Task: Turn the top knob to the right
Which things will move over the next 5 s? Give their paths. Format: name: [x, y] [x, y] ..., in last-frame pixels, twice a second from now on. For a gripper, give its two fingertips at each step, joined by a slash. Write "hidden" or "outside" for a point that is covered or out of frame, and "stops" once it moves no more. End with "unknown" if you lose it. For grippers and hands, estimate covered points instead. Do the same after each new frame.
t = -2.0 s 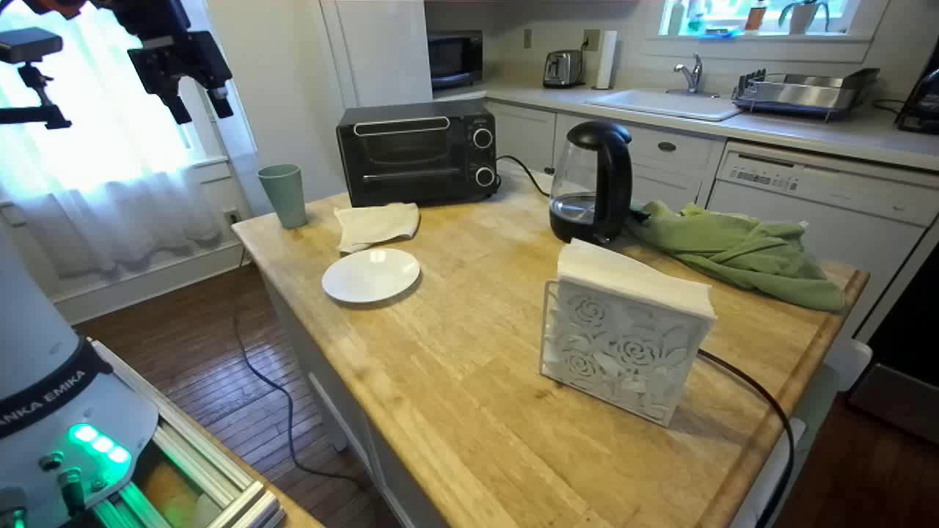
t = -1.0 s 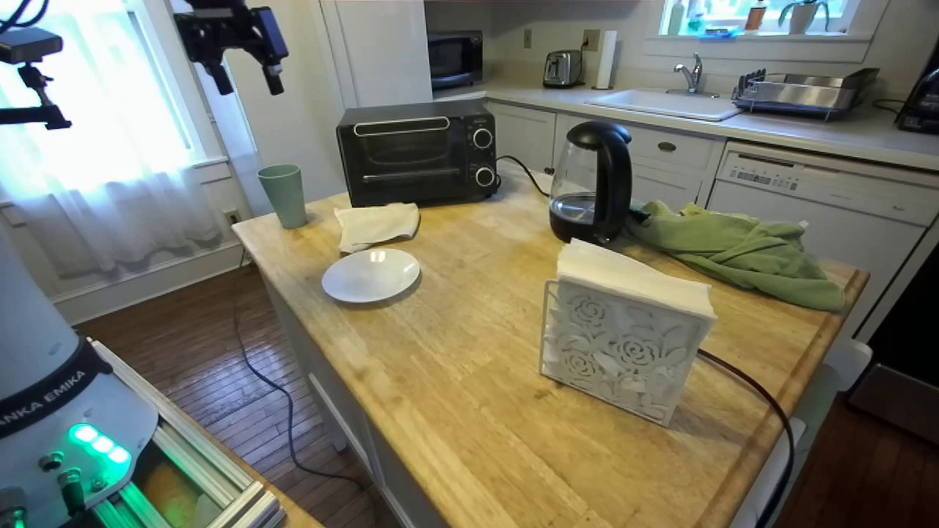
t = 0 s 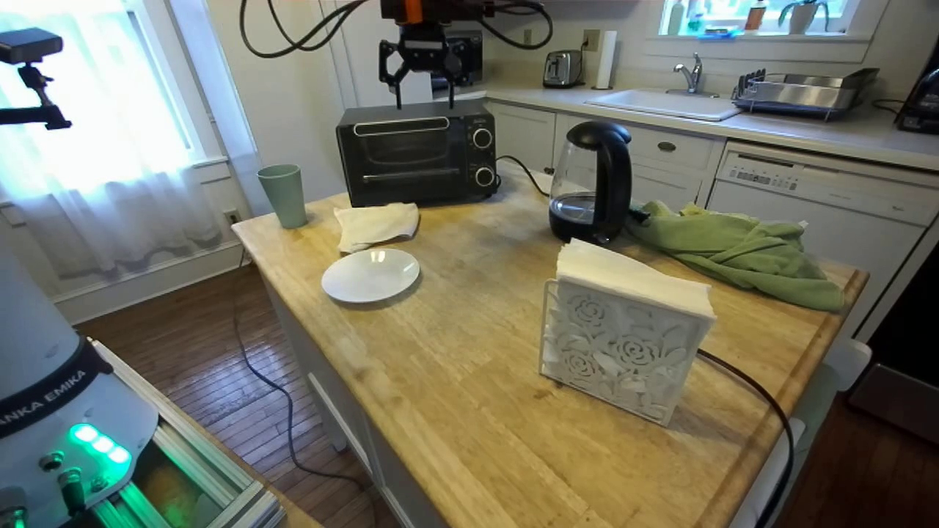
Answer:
gripper: [450, 107]/[402, 107] [462, 109]/[415, 111] [466, 122]/[422, 123] [493, 120]/[453, 123] [502, 129]/[464, 132] [498, 135]/[468, 137] [498, 135]/[472, 136] [493, 139]/[472, 139] stops

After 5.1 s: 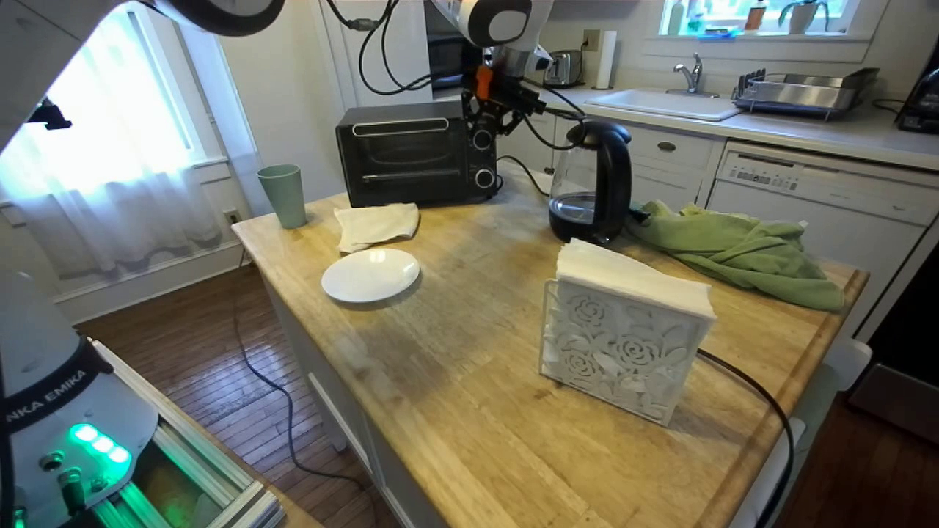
gripper: [491, 145]/[474, 138] [495, 142]/[471, 130] [502, 123]/[465, 112] [511, 109]/[471, 111] [529, 104]/[491, 120] [531, 102]/[494, 121] [515, 121]/[479, 139] [507, 128]/[471, 145] stops

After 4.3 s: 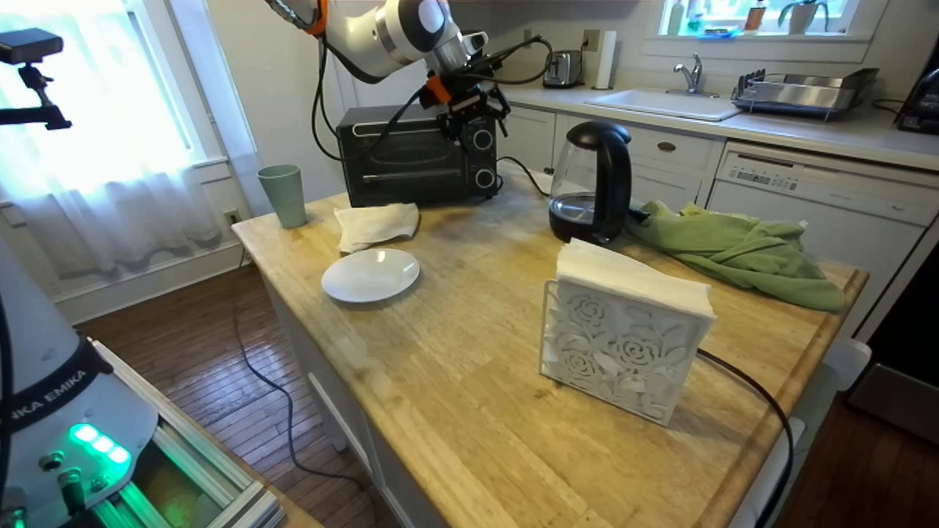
gripper: [505, 134]/[470, 150] [504, 134]/[470, 149] [501, 120]/[469, 133] [497, 118]/[467, 129] [496, 124]/[466, 133] [494, 131]/[467, 138] [490, 137]/[462, 145] [491, 141]/[461, 149] [497, 130]/[466, 137] stops

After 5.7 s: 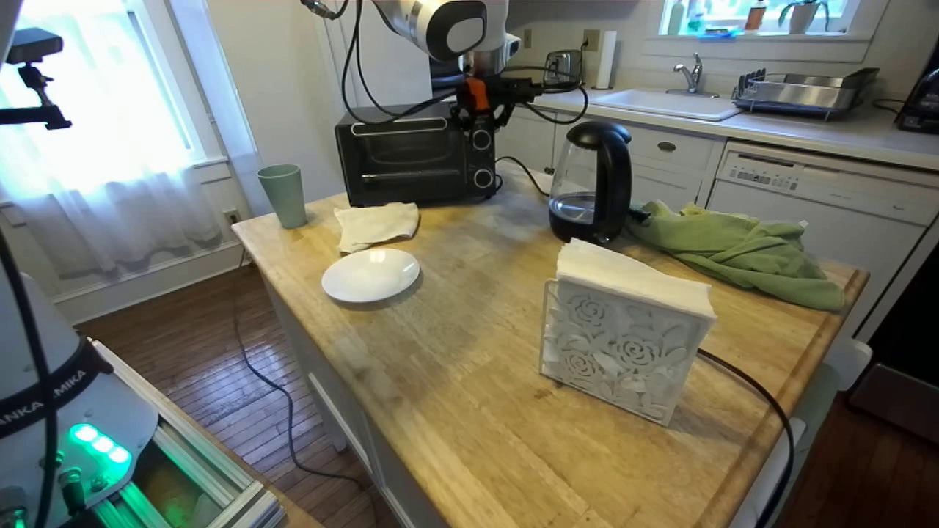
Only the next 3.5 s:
gripper: [491, 141]/[473, 143] [491, 145]/[472, 142] [489, 149]/[472, 142] [493, 147]/[463, 134] [507, 134]/[469, 130] [517, 87]/[476, 92] [521, 59]/[473, 64] [481, 44]/[433, 48]

